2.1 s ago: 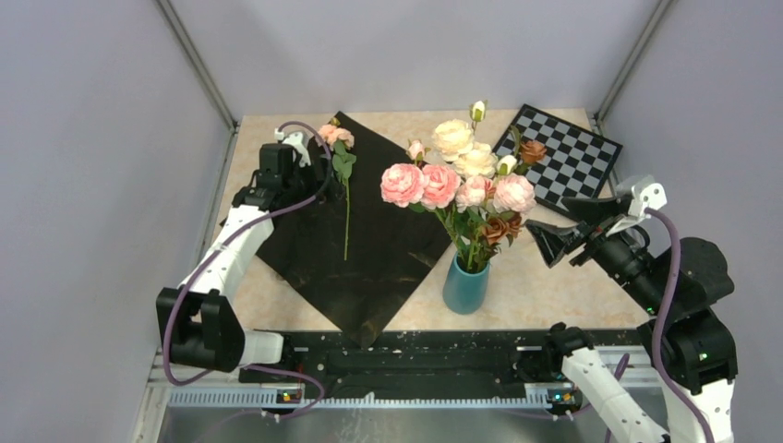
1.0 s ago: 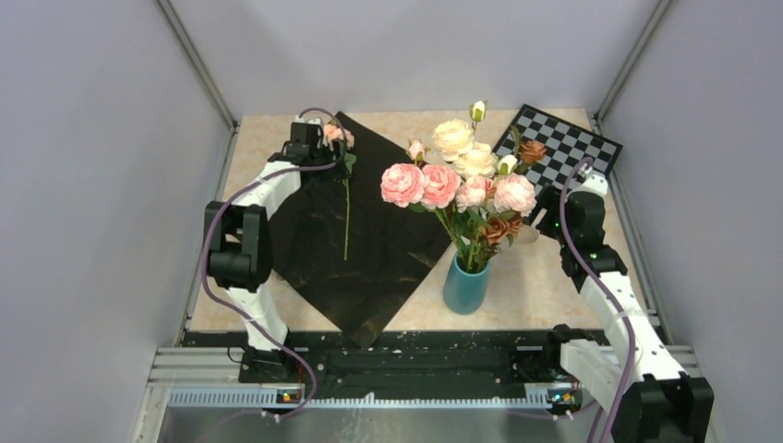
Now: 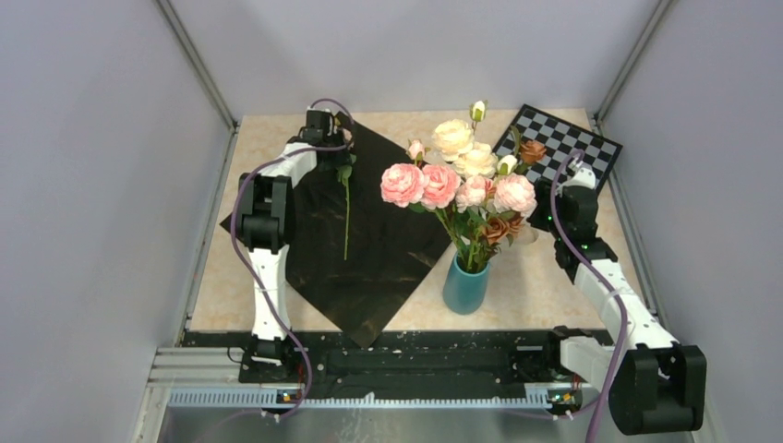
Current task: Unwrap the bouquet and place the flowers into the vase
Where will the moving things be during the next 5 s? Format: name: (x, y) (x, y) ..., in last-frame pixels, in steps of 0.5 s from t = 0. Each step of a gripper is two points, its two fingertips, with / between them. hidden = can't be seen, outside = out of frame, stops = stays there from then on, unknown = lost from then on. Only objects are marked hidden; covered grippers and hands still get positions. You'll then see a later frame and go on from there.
peach rose stem: (343, 171) (343, 173) (340, 163) (343, 147) (348, 130) (375, 129) (421, 140) (472, 150) (505, 150) (495, 135) (486, 128)
robot's left gripper: (336, 165)/(350, 161) (343, 163)/(343, 163) (341, 151)/(341, 151) (330, 132)/(330, 132) (334, 127)/(334, 127) (351, 152)/(351, 152) (384, 167)/(384, 167) (463, 188)/(463, 188) (486, 176)/(486, 176) (475, 162)/(475, 162) (468, 154)/(468, 154)
robot's right gripper: (516, 200)/(537, 207) (515, 199)/(536, 207) (515, 199)/(536, 206) (516, 197)/(537, 204) (515, 195)/(536, 202) (517, 194)/(538, 201) (518, 193)/(540, 199) (519, 193)/(541, 200) (523, 188)/(546, 193) (552, 152)/(582, 155) (541, 173)/(560, 145)

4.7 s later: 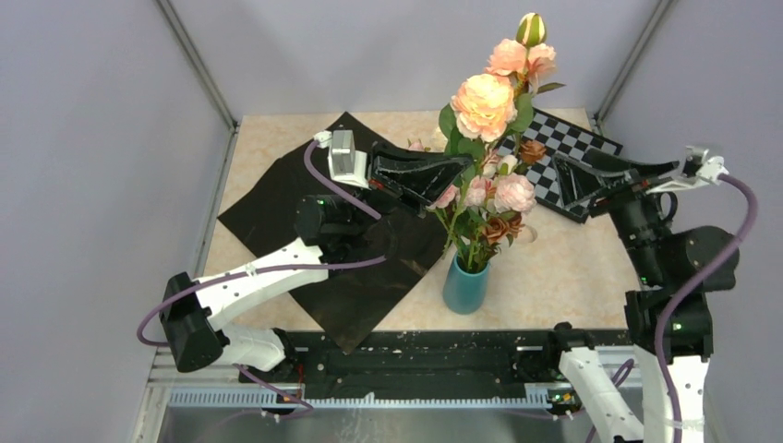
peach rose stem: (488, 130) (483, 127) (493, 131) (494, 129) (494, 126) (492, 142) (483, 162) (480, 170) (477, 178) (474, 183) (473, 196)
robot's left gripper: (470, 156)/(470, 156) (466, 156)/(466, 156) (476, 160)/(476, 160) (479, 156)/(479, 156) (481, 155)/(481, 155) (481, 154)/(482, 170) (468, 166)/(474, 205) (447, 178)/(456, 218) (440, 175)/(446, 220) (388, 121)/(411, 151) (336, 112)/(367, 126)
robot's right gripper: (556, 152)/(586, 147) (527, 186)/(531, 148) (505, 166)/(503, 143) (489, 169)/(487, 148) (481, 164)/(481, 163) (480, 175)/(480, 175) (475, 192)/(475, 192) (472, 199)/(472, 199) (471, 206)/(471, 206) (470, 211)/(470, 211) (471, 221)/(471, 209)

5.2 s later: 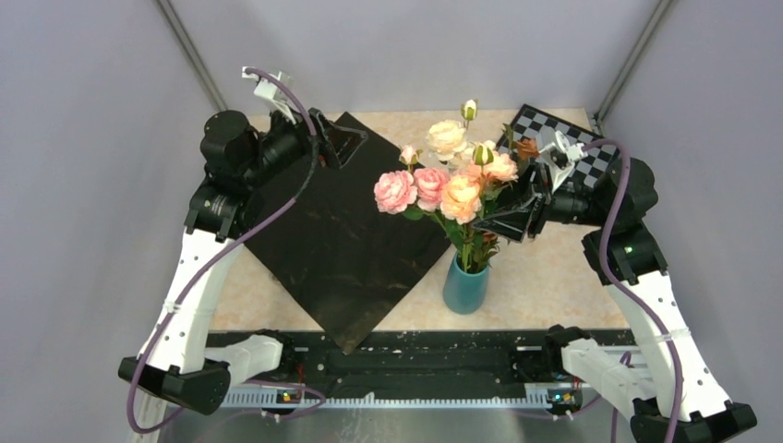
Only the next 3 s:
peach rose stem: (473, 206) (471, 215) (471, 223) stops
robot's left gripper: (335, 121)/(365, 132) (325, 134)/(355, 141) (313, 140)/(343, 143) (303, 143)/(332, 144) (296, 146)/(326, 147) (280, 157)/(313, 155) (247, 180)/(282, 168)
robot's right gripper: (471, 221)/(471, 208) (470, 220)/(470, 219) (469, 228)/(470, 223) (479, 240)/(481, 217) (496, 224)/(512, 189) (512, 152)/(544, 133) (552, 118)/(587, 124)

